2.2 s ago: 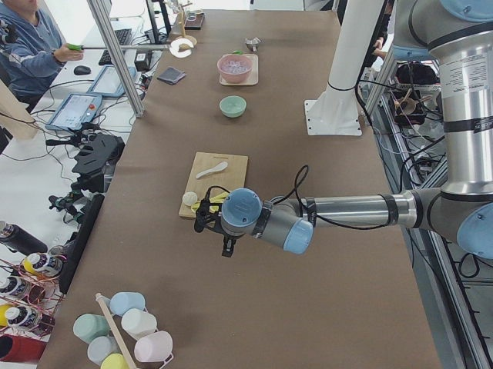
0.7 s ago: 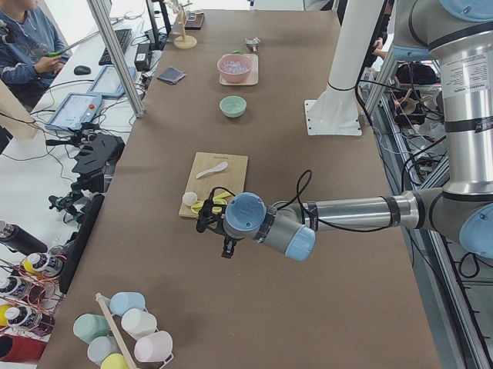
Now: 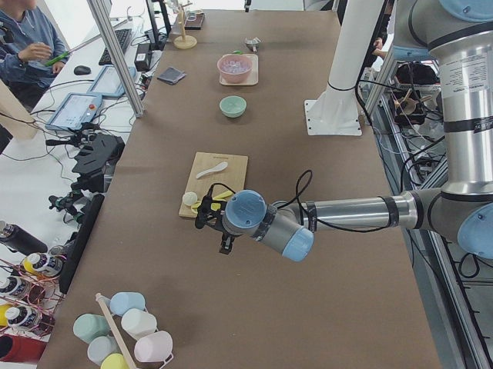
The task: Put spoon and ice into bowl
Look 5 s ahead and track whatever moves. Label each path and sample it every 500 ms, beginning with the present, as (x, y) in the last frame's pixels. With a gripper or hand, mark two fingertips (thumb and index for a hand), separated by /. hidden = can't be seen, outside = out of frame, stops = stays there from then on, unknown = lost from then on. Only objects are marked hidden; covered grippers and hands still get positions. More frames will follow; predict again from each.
clear ice cube: (231, 63) (231, 63) (231, 63) (231, 63) (231, 63) (231, 63) (231, 63) (231, 63) (230, 75) (229, 86) (228, 98)
left gripper: (221, 252)/(226, 254) (220, 249)/(226, 250) (220, 245)/(225, 247) (219, 245)/(224, 247) (218, 246)/(223, 247) (218, 247)/(224, 249) (218, 249)/(224, 250) (219, 250)/(224, 251) (216, 226)/(220, 225) (214, 202)/(216, 200) (211, 178)/(212, 175)
right gripper: (246, 12)/(248, 12) (239, 32)/(241, 32) (232, 52)/(234, 52) (232, 59)/(235, 59) (234, 64)/(236, 64) (233, 64)/(235, 64) (231, 63)/(233, 63) (230, 62)/(232, 62) (229, 74)/(231, 74) (228, 86)/(230, 86) (227, 97)/(229, 97)
hand on the left: (48, 51)/(51, 48) (29, 31)/(29, 26) (11, 12)/(7, 5) (10, 11)/(6, 2) (12, 12)/(8, 2) stops

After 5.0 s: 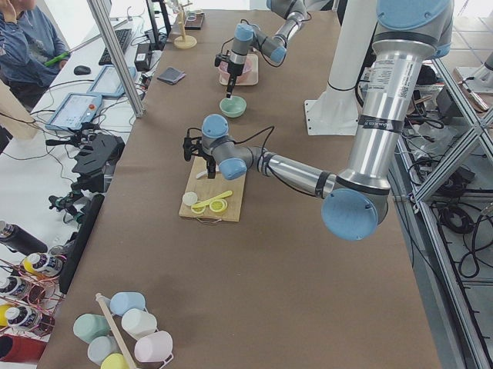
white spoon: (213, 169) (213, 169) (213, 169) (213, 169) (213, 169) (213, 168) (210, 160) (207, 150) (219, 103) (222, 103) (224, 107)
clear ice cube: (228, 98) (232, 108) stops
left gripper: (211, 178)/(212, 175) (210, 173)/(211, 170) (210, 174)/(210, 170) (210, 174)/(211, 170) (211, 173)/(212, 170) (212, 172)/(213, 170) (209, 164)/(210, 161) (206, 154)/(207, 151) (218, 106)/(219, 104) (212, 109)/(214, 108) (204, 116)/(207, 117)
right gripper: (227, 97)/(230, 97) (223, 94)/(225, 95) (222, 67)/(224, 68) (222, 54)/(225, 55) (223, 45)/(225, 45) (223, 36)/(226, 36) (224, 30)/(226, 30) (225, 25)/(227, 25) (231, 14)/(233, 14) (232, 9)/(235, 9) (234, 5)/(236, 5)

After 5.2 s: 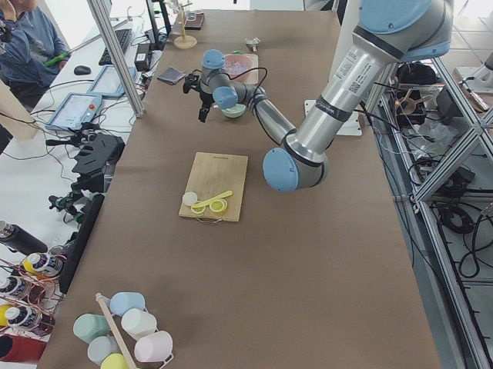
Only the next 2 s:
left gripper: (200, 120)/(204, 121) (194, 176)/(199, 178) (189, 227)/(195, 229) (194, 236)/(200, 238) (198, 242)/(203, 244)
hand on the left: (14, 12)/(9, 2) (18, 12)/(12, 4) (23, 16)/(18, 10) (42, 41)/(43, 41) (56, 61)/(62, 65)

